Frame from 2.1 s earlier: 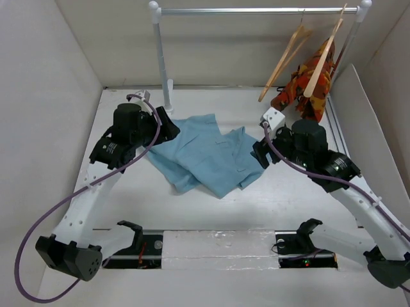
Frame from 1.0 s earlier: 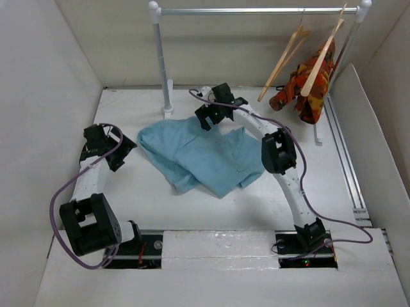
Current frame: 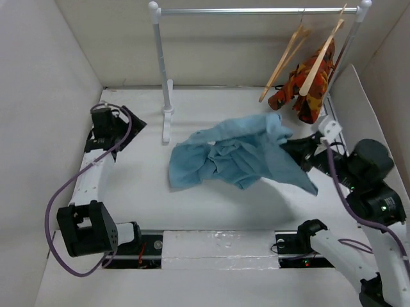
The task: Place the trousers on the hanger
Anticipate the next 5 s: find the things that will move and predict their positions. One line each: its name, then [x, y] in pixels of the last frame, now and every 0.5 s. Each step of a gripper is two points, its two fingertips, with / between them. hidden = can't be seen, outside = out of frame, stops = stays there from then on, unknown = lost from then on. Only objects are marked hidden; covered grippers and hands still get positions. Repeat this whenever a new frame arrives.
light blue trousers: [240, 151] [237, 163] [225, 152] [194, 145] [211, 191] [208, 192] [208, 193] [210, 188] [208, 178] [233, 174] [232, 173]
robot's left gripper: [131, 138]/[146, 124] [178, 181]/[197, 172] [133, 107]/[134, 105] [101, 121]/[102, 120] [120, 133]/[131, 124] [207, 116]/[227, 116] [216, 132]/[227, 133] [187, 114]/[189, 114] [171, 115]/[194, 107] [171, 126]/[191, 119] [194, 129]/[195, 128]
robot's right gripper: [280, 139]/[280, 139] [284, 160]/[284, 160] [252, 121]/[252, 121] [251, 183]/[251, 183] [268, 201]/[270, 196] [267, 177]/[280, 174] [257, 181]/[264, 180] [258, 157]/[258, 157] [270, 148]/[270, 148] [304, 149]/[304, 149] [291, 157]/[291, 157]

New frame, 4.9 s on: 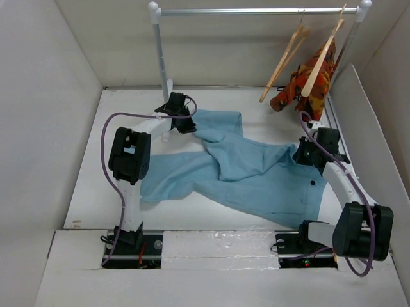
light blue trousers: [235, 173] [212, 170] [206, 171] [204, 168] stops
robot's left gripper: [194, 130]/[196, 129] [149, 100]/[151, 99] [137, 109]/[139, 109] [129, 116]/[147, 110] [157, 155]/[168, 153] [162, 155]/[167, 154] [161, 156]/[162, 156] [166, 152]/[173, 152] [163, 157]/[169, 156] [158, 162]/[164, 162] [161, 155]/[167, 154]
robot's right gripper: [293, 157]/[293, 157] [289, 155]/[289, 155] [283, 149]/[283, 149] [263, 140]/[279, 137] [256, 169]/[259, 168] [248, 181]/[251, 179] [248, 180]/[251, 178] [247, 178]/[251, 175] [248, 176]/[252, 174] [249, 179]/[253, 176] [252, 182]/[259, 178]

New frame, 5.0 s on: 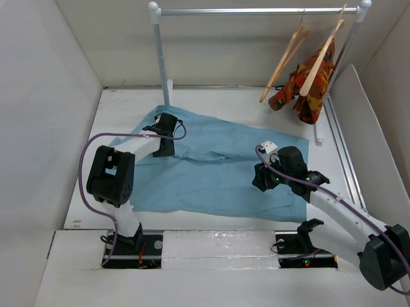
light blue trousers: [204, 168] [204, 168] [205, 166] [206, 163] [205, 163] [212, 163] stops
robot's left gripper: [161, 155]/[167, 154] [162, 156]/[163, 156] [151, 130]/[152, 130] [94, 99]/[111, 88] [139, 129]/[156, 120] [124, 154]/[139, 144] [103, 179]/[112, 165] [115, 176]/[120, 168] [118, 175]/[120, 172] [94, 164]/[95, 162] [86, 157]/[87, 155]
robot's right gripper: [252, 182]/[259, 178] [259, 180]/[267, 176] [287, 180]/[302, 182] [288, 184]/[303, 187] [302, 178]/[302, 178] [316, 153]/[331, 161] [272, 172]/[272, 172] [253, 186]/[257, 183] [251, 187]/[254, 183] [252, 185]/[256, 181] [269, 179]/[275, 176]

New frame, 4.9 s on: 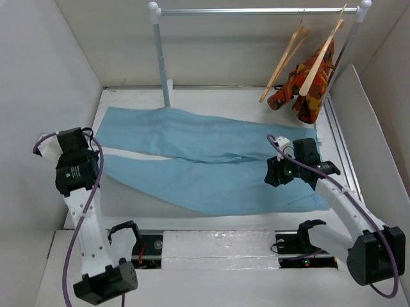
light blue trousers: [213, 162] [215, 162] [215, 162] [215, 162] [218, 152] [212, 140] [213, 137] [213, 135] [213, 134] [209, 133] [209, 133]
robot's left gripper: [86, 160]/[87, 158] [107, 149]/[108, 148] [118, 146]/[120, 145] [111, 145]/[112, 144] [104, 143]/[106, 142] [91, 116]/[93, 115] [104, 108]/[105, 107] [101, 98]/[103, 97] [106, 96]/[108, 94] [100, 130]/[112, 120] [105, 130]/[109, 124]
robot's right gripper: [265, 180]/[272, 177] [320, 180]/[327, 184] [329, 198]/[339, 209] [315, 206]/[315, 206] [339, 165]/[339, 165] [317, 128]/[317, 128] [305, 118]/[305, 118] [303, 119]/[303, 119] [304, 120]/[304, 120] [297, 124]/[313, 130] [297, 141]/[297, 141]

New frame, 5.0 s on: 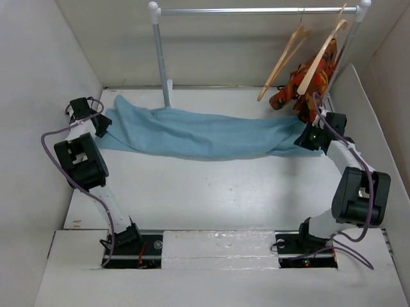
light blue trousers: [209, 133] [209, 133] [209, 133] [209, 133] [209, 133] [209, 133] [207, 134] [207, 135] [207, 135] [208, 138] [212, 147]
robot's left gripper: [106, 130]/[110, 124] [106, 129]/[109, 124] [103, 134]/[106, 127] [105, 129]/[106, 128] [104, 134]/[106, 129] [105, 132]/[106, 131] [93, 129]/[94, 127] [95, 149]/[96, 147] [122, 131]/[130, 122] [116, 141]/[121, 133] [104, 151]/[108, 141]
robot's right gripper: [295, 142]/[295, 142] [284, 150]/[284, 150] [280, 152]/[281, 152] [277, 153]/[277, 153] [275, 155]/[275, 155] [271, 157]/[271, 157] [269, 159]/[269, 159] [275, 156]/[286, 157] [288, 153]/[295, 159] [296, 156]/[296, 156] [307, 182]/[307, 182]

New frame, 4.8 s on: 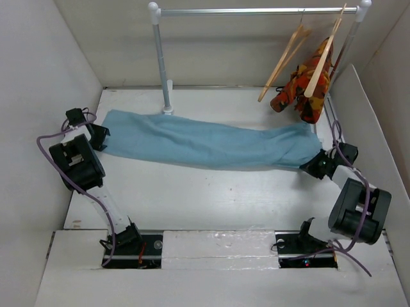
light blue trousers: [211, 143] [213, 155] [214, 157] [214, 157] [214, 158] [214, 159] [214, 159] [214, 159] [211, 157] [208, 157] [232, 157]
robot's left gripper: [105, 146]/[108, 137] [104, 161]/[110, 147] [150, 134]/[162, 126] [136, 145]/[143, 134] [124, 148]/[127, 136] [125, 150]/[128, 138] [133, 151]/[139, 139] [125, 157]/[129, 145] [152, 145]/[160, 134] [147, 154]/[155, 144] [175, 163]/[186, 156]
robot's right gripper: [302, 167]/[302, 167] [309, 170]/[322, 178] [313, 166]/[324, 174] [320, 171]/[320, 171] [327, 175]/[327, 175] [324, 170]/[340, 179] [322, 177]/[322, 177] [326, 172]/[343, 184] [315, 162]/[327, 174] [314, 162]/[314, 162] [345, 119]/[345, 119]

